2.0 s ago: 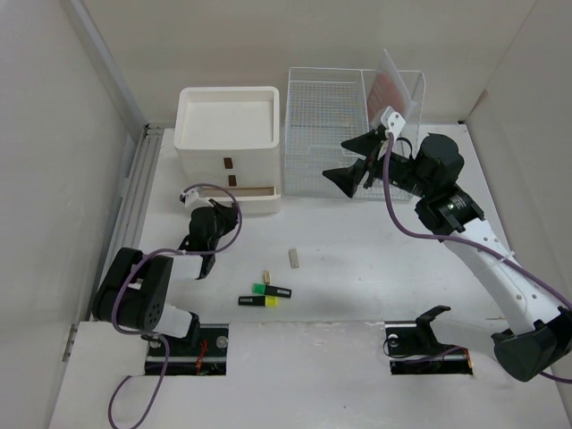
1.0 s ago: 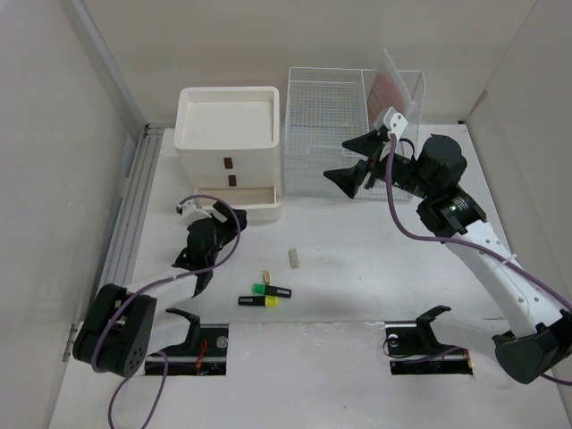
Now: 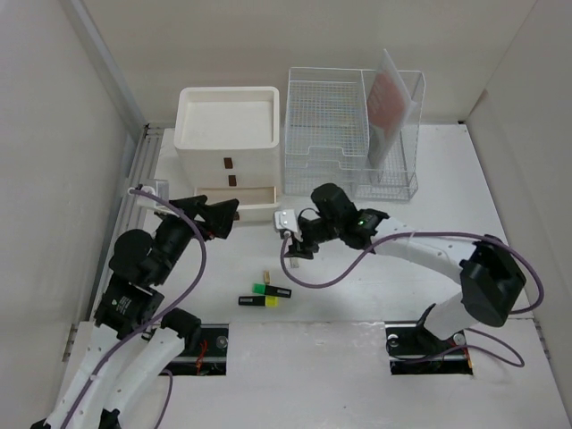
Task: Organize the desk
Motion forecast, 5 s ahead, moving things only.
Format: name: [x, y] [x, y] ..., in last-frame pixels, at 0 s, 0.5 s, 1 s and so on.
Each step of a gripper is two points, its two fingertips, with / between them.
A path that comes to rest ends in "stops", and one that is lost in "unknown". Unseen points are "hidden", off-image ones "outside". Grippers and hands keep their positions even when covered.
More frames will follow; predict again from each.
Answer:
robot's left gripper: [207, 195]/[237, 199] [191, 210]/[225, 216] [174, 213]/[208, 218] stops
robot's right gripper: [282, 256]/[280, 240] [273, 283]/[270, 271] [273, 285]/[270, 274] [268, 281]/[264, 263] [264, 292]/[258, 274] [265, 291]/[260, 274] [260, 285]/[256, 268] [262, 283]/[258, 267] [263, 281]/[261, 264] [264, 278]/[263, 267] [257, 264]/[256, 255]

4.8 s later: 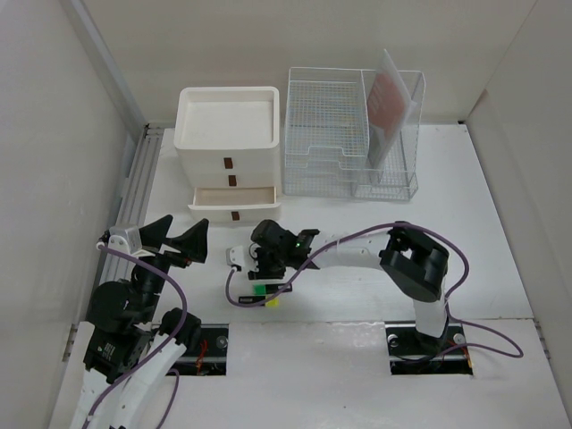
robot's right gripper: [262, 276]/[261, 267] [247, 228]/[248, 218] [257, 193]/[260, 185] [255, 194]/[260, 181] [257, 211]/[259, 198] [296, 265]/[288, 255] [298, 268]/[289, 258] [296, 257]/[286, 244] [301, 260]/[291, 248] [294, 264]/[282, 252] [287, 260]/[284, 257]

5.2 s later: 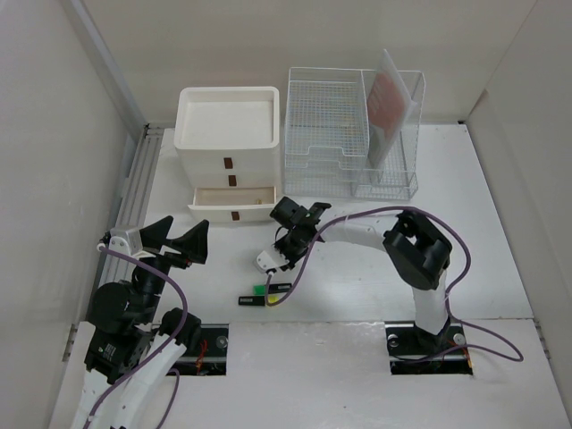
robot's right gripper: [287, 261]/[284, 257] [282, 253]/[280, 248] [265, 217]/[264, 212] [255, 191]/[255, 186] [257, 200]/[258, 184] [258, 229]/[256, 220] [259, 244]/[259, 244] [248, 222]/[248, 222] [246, 213]/[246, 213] [245, 215]/[245, 215] [241, 213]/[241, 213]

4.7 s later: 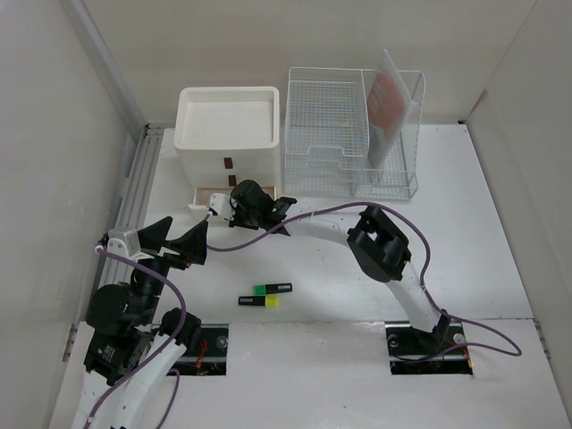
robot's right gripper: [244, 215]/[244, 215] [241, 211]/[241, 211] [239, 202]/[239, 202] [241, 202]/[241, 202] [242, 198]/[242, 198] [245, 192]/[245, 192] [248, 195]/[248, 195] [262, 251]/[260, 219] [288, 297]/[281, 273] [283, 290]/[280, 275] [278, 292]/[276, 276]

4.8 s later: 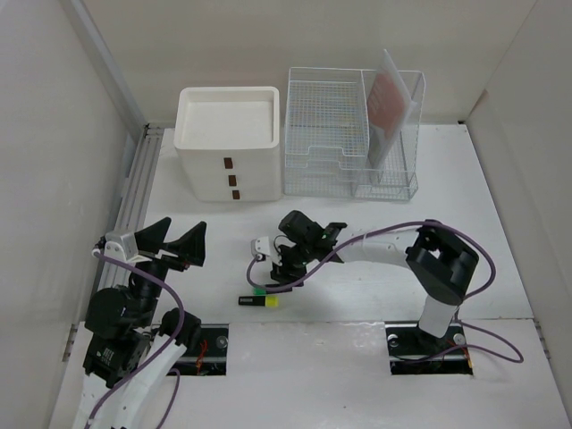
green-capped highlighter: [273, 289] [270, 277] [267, 264] [265, 252] [246, 174] [246, 135] [248, 127] hidden [256, 129] stops
robot's right gripper: [280, 288]/[278, 272] [278, 294]/[277, 279] [276, 281]/[276, 274] [272, 253]/[272, 246] [251, 178]/[253, 171] [257, 139]/[260, 131] [258, 133]/[262, 125] [257, 138]/[266, 120] [261, 208]/[262, 191] [268, 292]/[265, 282] [266, 309]/[262, 298]

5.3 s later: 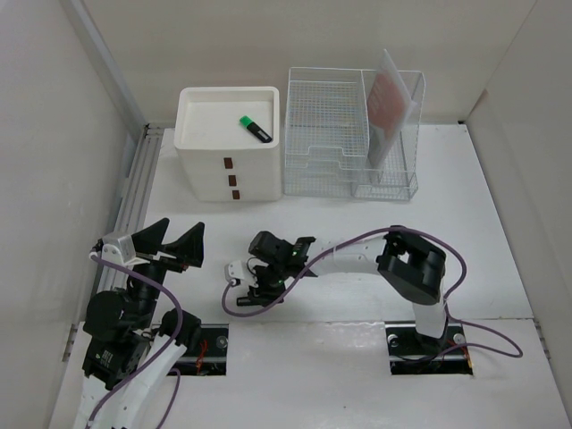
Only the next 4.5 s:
yellow-capped highlighter: [256, 300] [249, 287] [245, 262] hidden [248, 135] [247, 127] [244, 120] [232, 133] [229, 138] [229, 138]
robot's right gripper: [263, 306]/[260, 294] [255, 287]/[255, 280] [259, 266]/[259, 258] [255, 200]/[257, 191] [258, 146]/[263, 138] [252, 137]/[257, 130] [250, 128]/[255, 120] [245, 136]/[253, 123] [242, 139]/[255, 119] [263, 120]/[290, 91]

